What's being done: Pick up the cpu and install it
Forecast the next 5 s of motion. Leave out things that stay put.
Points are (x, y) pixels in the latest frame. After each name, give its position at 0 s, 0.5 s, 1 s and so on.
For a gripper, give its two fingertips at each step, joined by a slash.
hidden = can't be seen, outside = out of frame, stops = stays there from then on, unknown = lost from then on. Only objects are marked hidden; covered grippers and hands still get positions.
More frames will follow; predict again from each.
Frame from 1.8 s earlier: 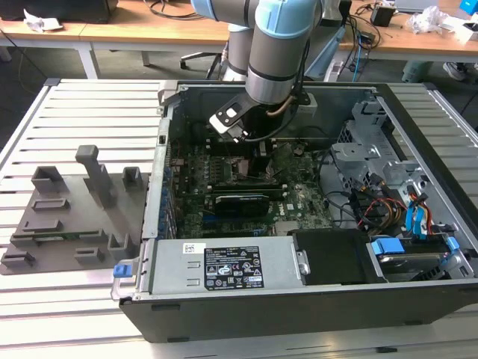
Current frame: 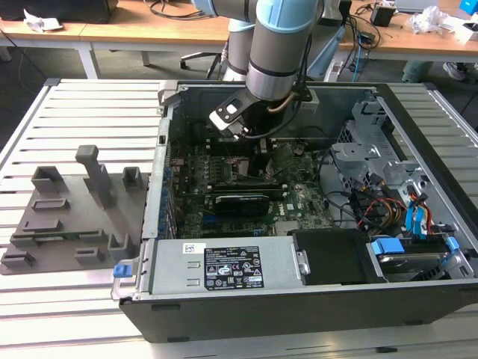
gripper: (252, 174)/(249, 157) (251, 170)/(249, 161) (249, 166)/(249, 166) (248, 167)/(248, 167) (248, 168)/(248, 168) (249, 169)/(249, 168) (252, 169)/(252, 168) (253, 165)/(253, 165) (254, 155)/(254, 154) (255, 145)/(255, 145) (256, 138)/(256, 138)

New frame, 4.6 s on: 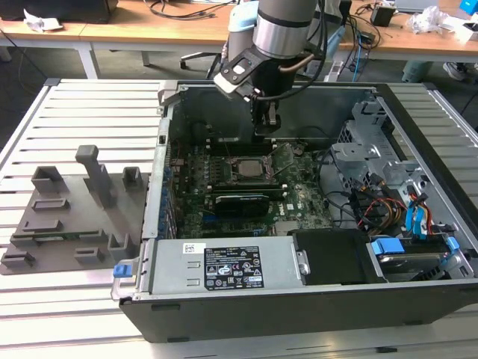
gripper: (256, 142)/(256, 142) (256, 138)/(256, 138) (256, 138)/(256, 138) (256, 138)/(256, 138) (265, 138)/(265, 138) (289, 140)/(289, 140) (300, 141)/(299, 141) (301, 144)/(301, 144) (299, 148)/(299, 148) (297, 152)/(297, 152) (296, 153)/(296, 152)

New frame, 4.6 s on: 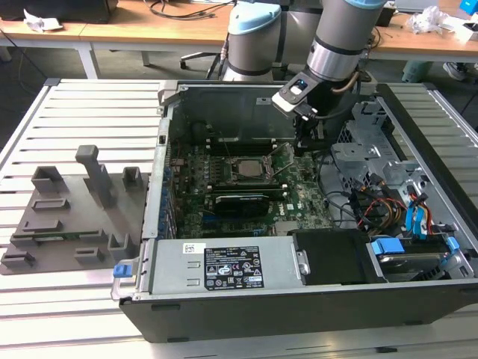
metal CPU socket retention plate: (280, 159) (279, 159) (278, 159) (277, 158) (275, 158) (273, 158) (271, 157) (269, 157) (265, 158) (261, 160) (257, 162)
gripper: (296, 153)/(296, 152) (296, 153)/(296, 152) (294, 153)/(294, 153) (288, 153)/(288, 153) (284, 153)/(284, 153) (281, 153)/(281, 153) (279, 153)/(279, 153) (276, 153)/(276, 153) (274, 153)/(274, 153) (272, 153)/(272, 153) (258, 157)/(258, 157)

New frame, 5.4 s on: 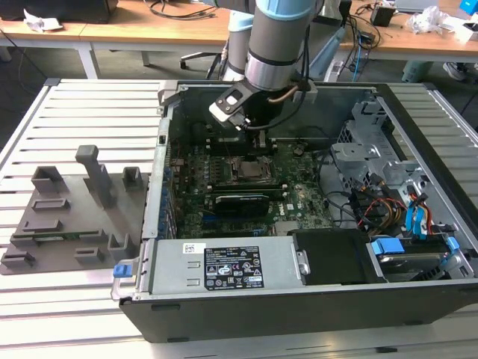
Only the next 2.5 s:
gripper: (247, 160)/(247, 160) (237, 164)/(237, 164) (237, 165)/(237, 165) (237, 166)/(237, 166) (240, 166)/(240, 166) (244, 166)/(244, 166)

